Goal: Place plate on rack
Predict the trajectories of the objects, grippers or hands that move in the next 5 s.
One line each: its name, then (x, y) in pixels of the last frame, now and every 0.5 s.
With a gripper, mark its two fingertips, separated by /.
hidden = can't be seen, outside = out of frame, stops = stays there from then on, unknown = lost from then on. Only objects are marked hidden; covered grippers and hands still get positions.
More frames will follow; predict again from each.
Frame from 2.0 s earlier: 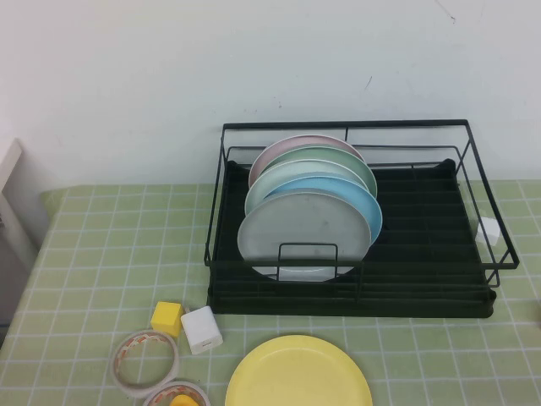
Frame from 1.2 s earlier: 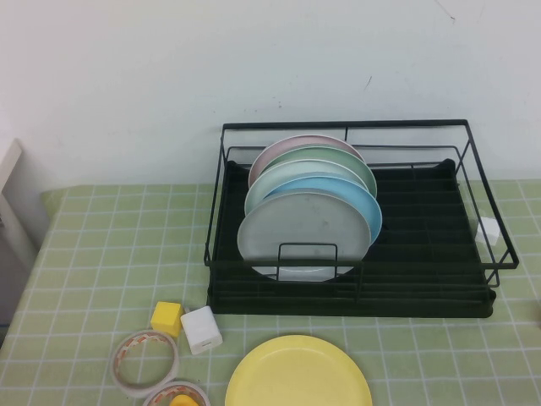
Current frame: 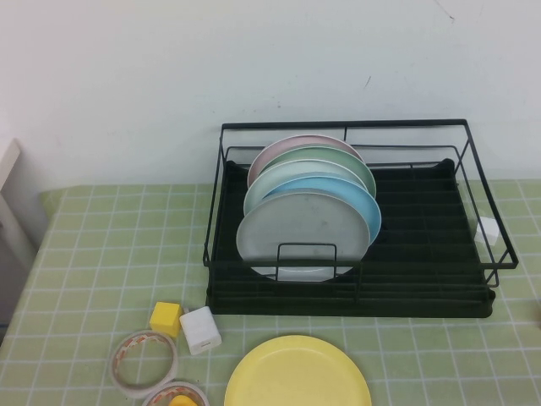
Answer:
yellow plate: (298, 403) (298, 403) (298, 403) (298, 403) (298, 403) (298, 403) (307, 387) (330, 346) (352, 306) (350, 265) (367, 275)
robot's left gripper: outside (18, 301)/(18, 301) (176, 296)/(176, 296) (220, 364)/(251, 374) (219, 385)/(253, 393) (232, 390)/(257, 392) (247, 401)/(250, 401) (301, 359)/(301, 359) (292, 310)/(293, 310) (254, 235)/(255, 235) (281, 238)/(281, 238)

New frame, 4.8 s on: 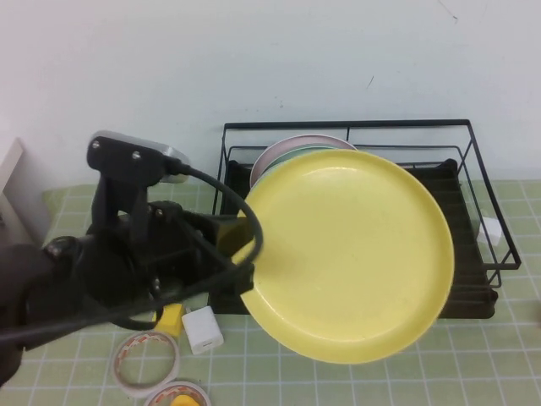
yellow plate: (345, 256) (401, 303) (387, 295) (376, 226) (342, 171) (306, 200) (306, 225) (308, 238) (309, 246) (309, 252) (309, 252)
robot's left gripper: (254, 227)/(255, 227) (305, 253)/(305, 254) (294, 247)/(295, 247) (263, 192)/(305, 212) (92, 180)/(107, 182) (37, 272)/(37, 272) (12, 273)/(12, 273) (32, 290)/(32, 290) (59, 318)/(60, 318) stops
robot's right gripper: outside (513, 257)/outside (436, 288)/(448, 276) (426, 232)/(429, 225) (399, 116)/(403, 107) (332, 187)/(334, 178) (335, 193)/(341, 173) (350, 111)/(372, 87) (383, 92)/(384, 90) outside outside

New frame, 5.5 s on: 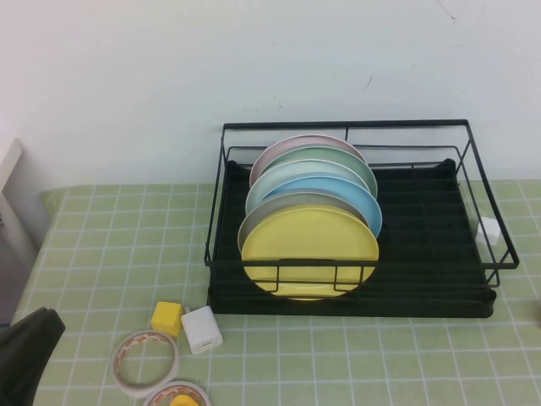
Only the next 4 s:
robot's left gripper: (56, 317)/(56, 317) (56, 317)/(56, 317) (56, 317)/(56, 317) (56, 317)/(56, 317) (47, 317)/(47, 317) (35, 355)/(35, 355) outside outside outside

